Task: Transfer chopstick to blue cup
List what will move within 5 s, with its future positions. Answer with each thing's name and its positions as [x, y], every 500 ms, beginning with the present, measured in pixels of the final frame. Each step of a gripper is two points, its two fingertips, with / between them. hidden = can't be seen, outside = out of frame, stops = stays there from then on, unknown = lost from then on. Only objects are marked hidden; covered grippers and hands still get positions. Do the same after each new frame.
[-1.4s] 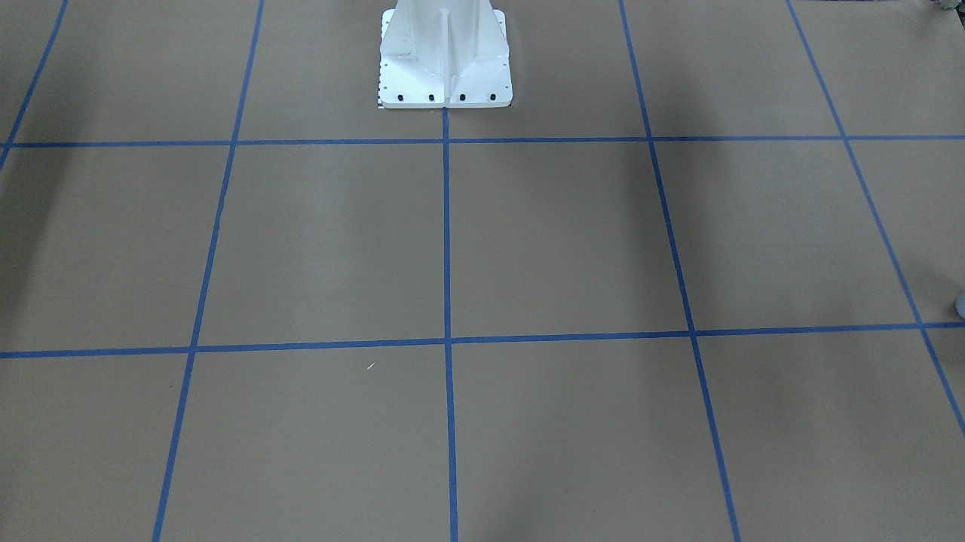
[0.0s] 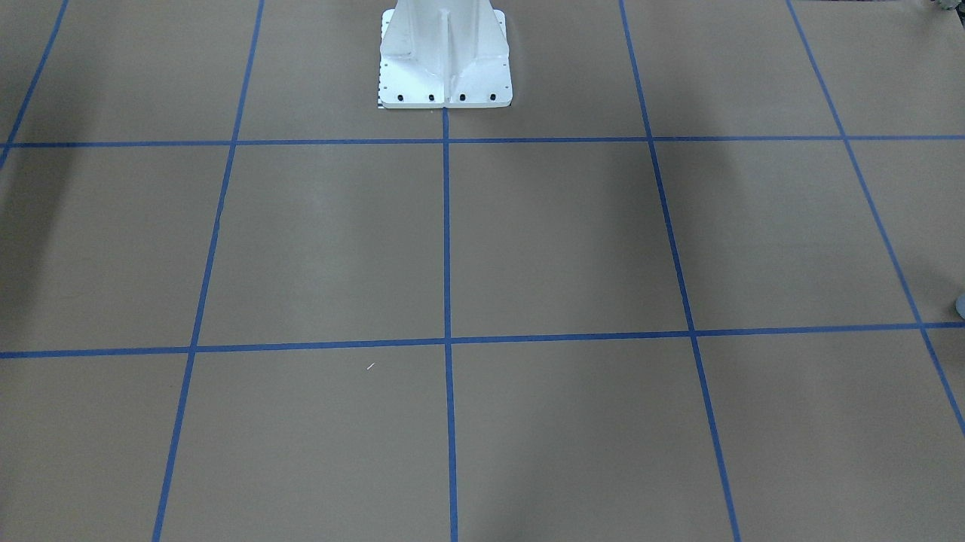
blue cup: [962, 304] [962, 304] [962, 304] [962, 304] [962, 304] [962, 304] [962, 304] [961, 302] [935, 287] [848, 257] [685, 228]
robot's left gripper: outside outside outside outside outside outside outside/[963, 293] outside outside [820, 260]/[816, 259] [619, 240]/[615, 240]

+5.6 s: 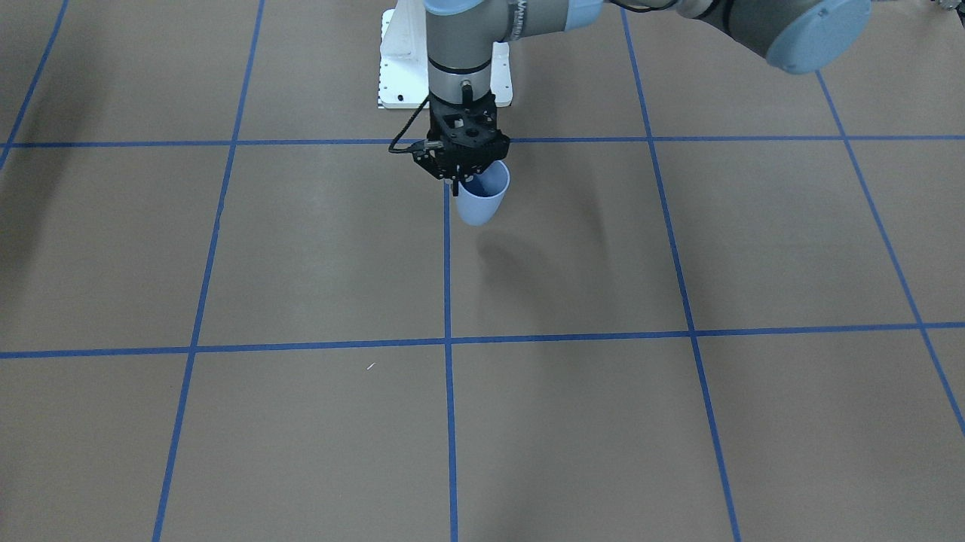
blue cup: [482, 193] [462, 193] [452, 190] [448, 189] stops
robot's left gripper: [459, 195]/[456, 195] [434, 197]/[431, 197] [429, 194]/[426, 195] [428, 192]/[424, 192] [442, 190]/[406, 194] [445, 152]/[385, 152] [540, 190]/[477, 184] [747, 246]/[674, 227] outside/[898, 231] outside outside

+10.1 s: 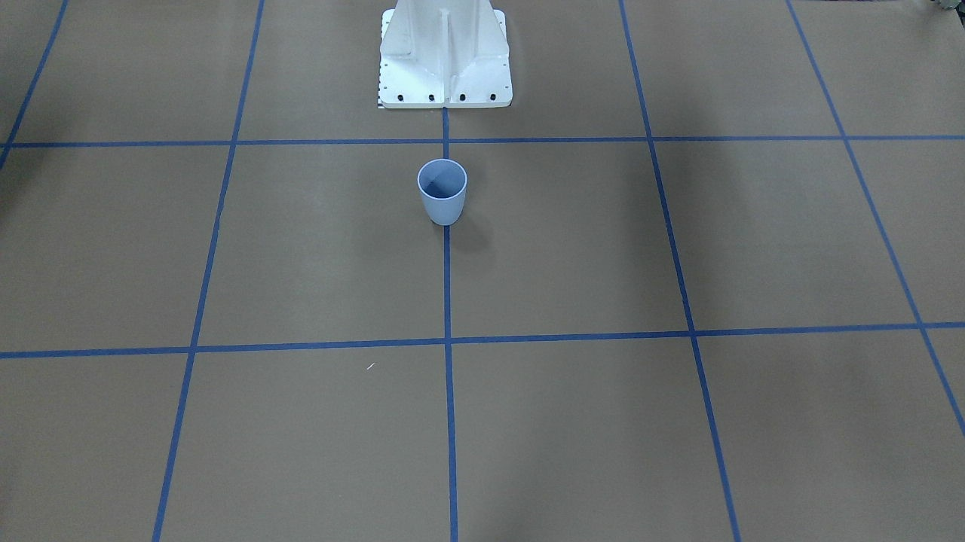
robot's right gripper: outside outside outside outside outside outside outside outside outside outside [25, 189]/[20, 195]

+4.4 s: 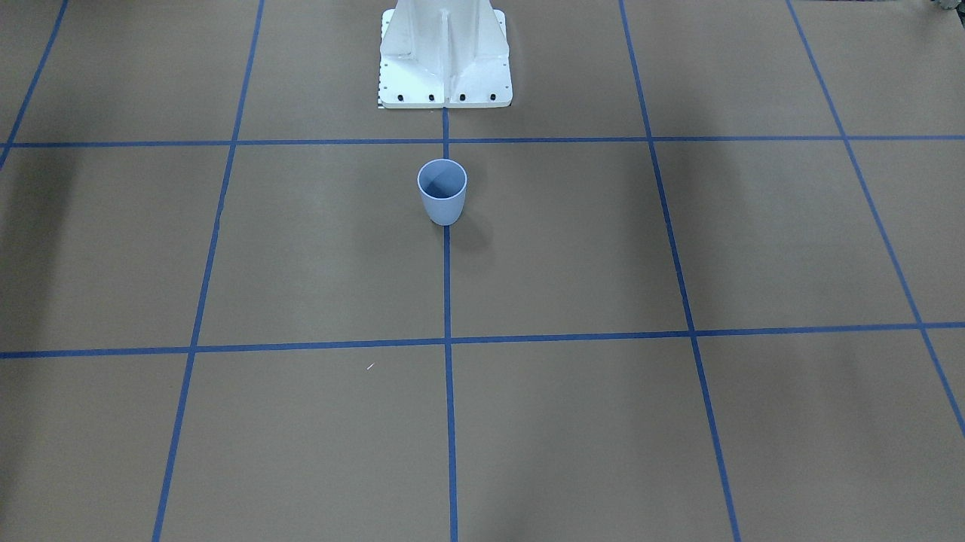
pink chopstick: hidden hidden hidden [339, 194] [399, 170] [448, 152] [457, 150] [466, 149] [473, 148] [470, 156] [467, 163]
robot's right gripper: outside outside [204, 176]/[201, 182] [375, 170]/[372, 175] [449, 144]/[447, 148] [493, 115]/[491, 119] [499, 109]/[497, 112] [507, 115]/[505, 118] [518, 128]/[516, 131] [500, 144]/[499, 147] [498, 147]/[497, 150]

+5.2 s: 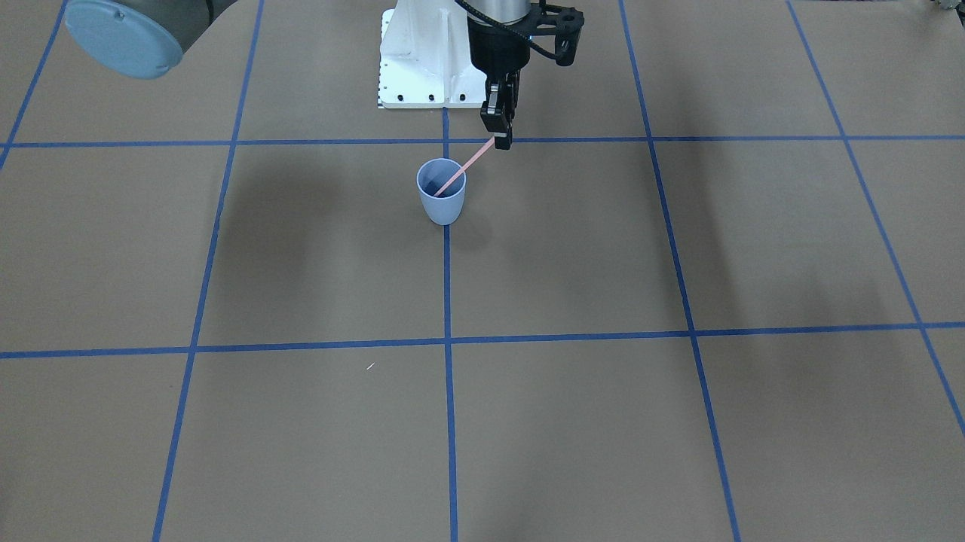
robot's right gripper: [504, 148]/[503, 151] [510, 147]/[509, 150] [519, 142]/[516, 162] [527, 117]/[521, 149] [531, 109]/[520, 141] [453, 168]/[422, 210] [307, 237]/[247, 286] [242, 260]/[173, 310] [218, 284]/[148, 333] [158, 310]/[84, 360] outside

